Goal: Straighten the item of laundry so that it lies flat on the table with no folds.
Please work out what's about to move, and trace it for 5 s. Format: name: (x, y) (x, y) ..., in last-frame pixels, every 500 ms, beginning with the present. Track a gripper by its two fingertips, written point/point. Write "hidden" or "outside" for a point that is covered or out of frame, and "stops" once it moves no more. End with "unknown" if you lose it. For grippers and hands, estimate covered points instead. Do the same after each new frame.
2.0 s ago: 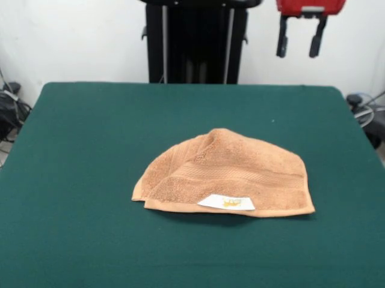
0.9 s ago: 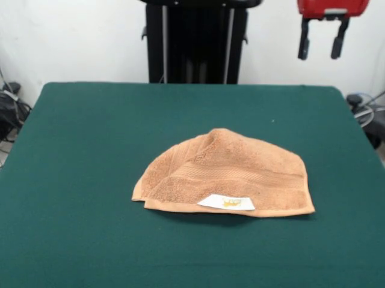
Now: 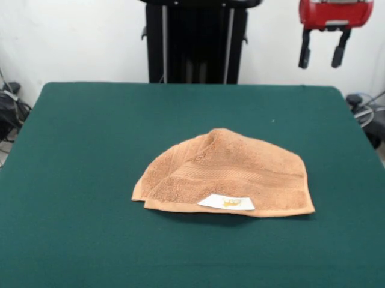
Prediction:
gripper: (335, 65)/(311, 67) (344, 73)/(321, 75) (349, 89)/(325, 92) (358, 90)/(334, 93) (365, 83)/(340, 85) (358, 90)/(333, 92) (350, 101)/(326, 103) (344, 108)/(321, 109) (342, 116)/(320, 117) (362, 123)/(339, 123) (358, 132)/(334, 132)

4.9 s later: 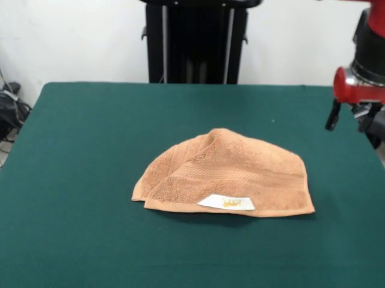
gripper: (359, 132)/(335, 131) (340, 139)/(316, 139) (341, 141)/(318, 140) (348, 148)/(323, 147) (339, 160)/(314, 159) (324, 171)/(301, 170) (321, 180)/(297, 178) (324, 183)/(300, 182) (325, 189)/(301, 188) (325, 200)/(302, 199) (329, 202)/(305, 201)

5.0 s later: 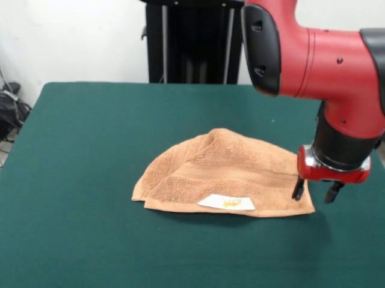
gripper: (327, 202)/(303, 201) (331, 204)/(308, 203) (332, 209)/(309, 208) (332, 231)/(309, 229) (328, 227)/(305, 225) (331, 223)/(307, 220) (328, 220)/(304, 217) (326, 216)/(303, 213) (313, 214)/(291, 211) (307, 212)/(286, 209) (316, 207)/(295, 204)

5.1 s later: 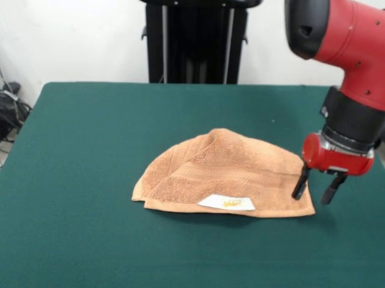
gripper: (323, 204)/(302, 201) (325, 203)/(305, 200) (311, 206)/(290, 202) (303, 206)/(283, 202) (308, 203)/(289, 200) (308, 204)/(289, 201) (307, 205)/(288, 201) (305, 204)/(286, 199) (309, 204)/(290, 199) stops

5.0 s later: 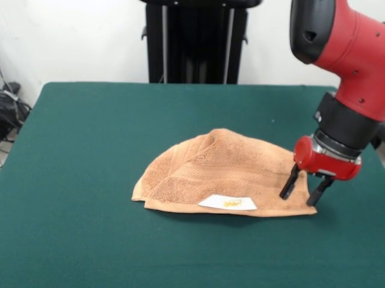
gripper: (309, 205)/(290, 201) (311, 205)/(292, 201) (311, 206)/(292, 201) (314, 204)/(295, 200) (330, 199)/(311, 194) (320, 209)/(300, 204) (305, 211)/(285, 206) (313, 209)/(294, 204) (321, 206)/(302, 202) (320, 207)/(301, 202) (317, 207)/(299, 202)

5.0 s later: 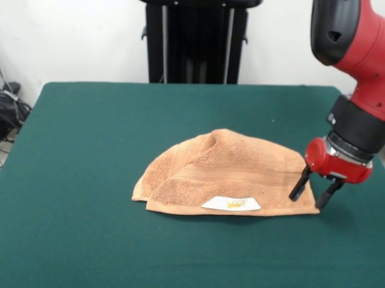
gripper: (317, 207)/(299, 202) (320, 206)/(302, 201) (327, 205)/(309, 201) (321, 208)/(303, 204) (323, 211)/(304, 206) (320, 211)/(302, 206) (320, 211)/(302, 206) (322, 213)/(304, 208) (324, 216)/(306, 211) stops

